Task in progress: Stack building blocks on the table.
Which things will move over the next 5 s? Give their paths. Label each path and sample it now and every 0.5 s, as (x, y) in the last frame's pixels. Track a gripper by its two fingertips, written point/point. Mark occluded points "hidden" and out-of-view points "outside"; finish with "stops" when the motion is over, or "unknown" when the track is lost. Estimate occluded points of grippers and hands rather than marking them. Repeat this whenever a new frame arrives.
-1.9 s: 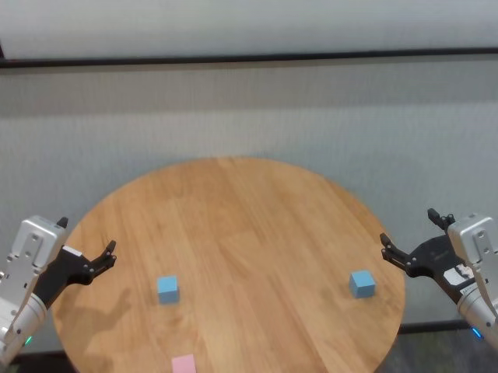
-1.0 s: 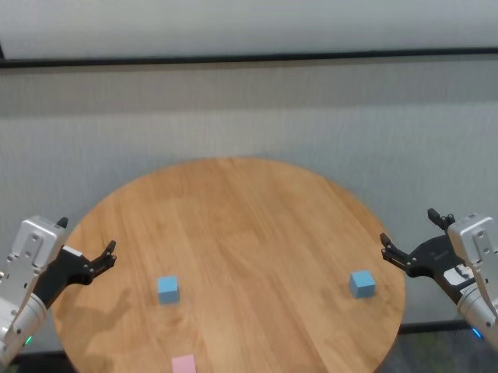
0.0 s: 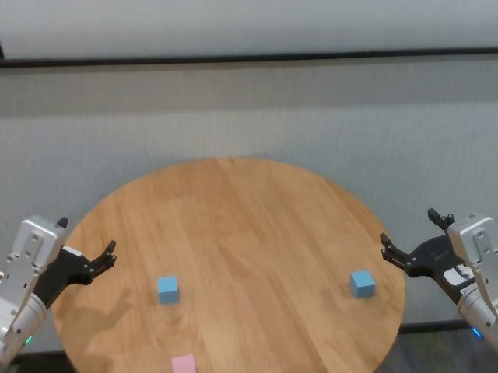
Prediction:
robot's left gripper: (60, 211)/(105, 234) (56, 203)/(101, 230) (107, 217)/(145, 253) (162, 254)/(193, 298) (176, 289)/(203, 337) (183, 317)/(208, 365) (186, 329)/outside (184, 329)/outside (183, 327)/(208, 371) (182, 323)/(207, 366) (179, 326)/(204, 368)

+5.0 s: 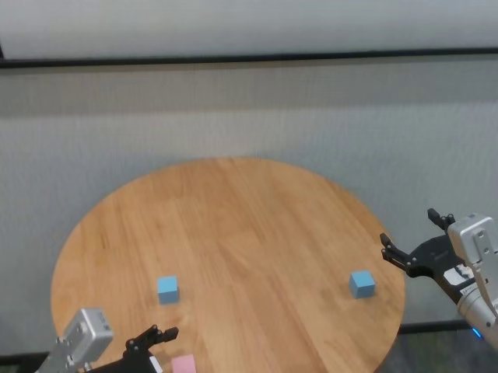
pink cube block: (184, 369) (184, 369) (184, 369) (184, 369) (184, 369) (182, 358) (179, 339) (176, 320) (186, 263) (212, 240) (230, 240)
robot's left gripper: (179, 326)/(204, 368) (179, 329)/(204, 371) (178, 335)/outside (177, 338)/outside (180, 342)/outside (183, 347)/(195, 368) (180, 341)/(190, 357) (176, 300)/(188, 315) (186, 247)/(199, 261) (209, 224)/(221, 238) (229, 225)/(241, 239)

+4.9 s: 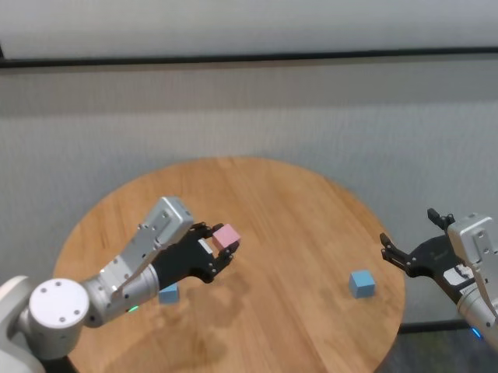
pink cube block: (226, 239) (244, 246) (244, 251) (245, 256) (244, 262) (241, 264) (240, 267) stops
robot's left gripper: (225, 224)/(237, 238) (240, 231)/(252, 245) (245, 238)/(256, 251) (245, 241)/(257, 253) (242, 248)/(253, 260) (238, 251)/(250, 263) (232, 244)/(250, 262) (216, 221)/(243, 246) (179, 202)/(212, 232) (143, 203)/(177, 234) (131, 205)/(166, 236)

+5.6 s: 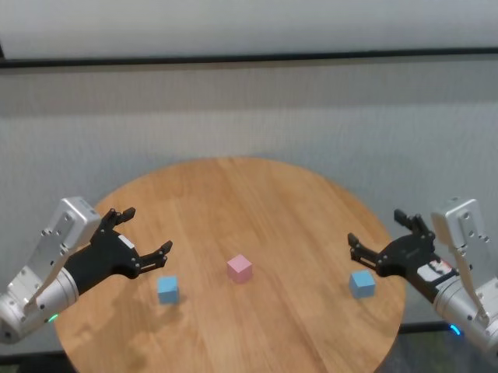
robot's right gripper: (354, 243)/(397, 223) (347, 261)/(391, 245) (343, 274)/(387, 259) (347, 276)/(390, 262) (344, 279)/(387, 266) (343, 280)/(386, 269) (343, 283)/(386, 273) (342, 285)/(384, 276) (339, 285)/(381, 276) (337, 283)/(379, 274) (337, 281)/(378, 272)

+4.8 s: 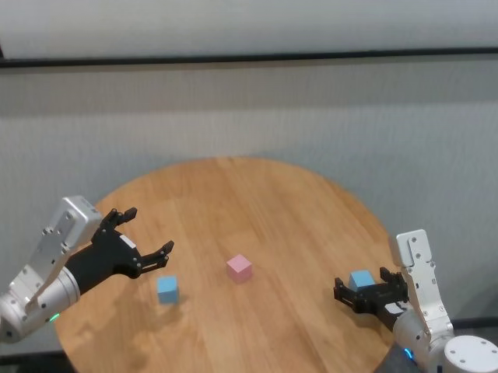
blue cube block: (362, 284) (362, 284) (362, 284) (361, 284) (349, 259) (329, 237) (307, 223) (292, 220) (277, 217) (255, 227) (247, 238)
robot's right gripper: (337, 282)/(378, 273) (337, 282)/(377, 273) (340, 285)/(372, 277) (346, 283)/(366, 278) (337, 261)/(352, 257) (312, 232)/(326, 226) (290, 221)/(303, 215) (278, 216)/(290, 208) (260, 220)/(272, 211) (238, 232)/(249, 223) (232, 243)/(242, 234)

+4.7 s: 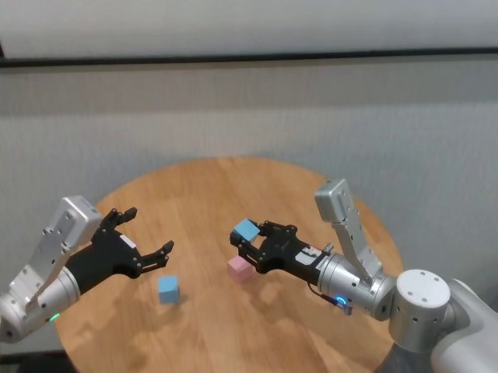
blue cube block: (246, 232) (247, 242) (244, 244) (240, 246) (239, 247) (240, 247) (240, 249) (240, 251) (239, 253) stops
robot's right gripper: (233, 238)/(244, 228) (231, 245)/(242, 235) (227, 245)/(238, 235) (224, 250)/(234, 240) (225, 252)/(235, 243) (226, 253)/(236, 243) (227, 254)/(237, 244) (226, 256)/(237, 246) (225, 257)/(238, 244) (222, 242)/(246, 221) (239, 211)/(271, 187)

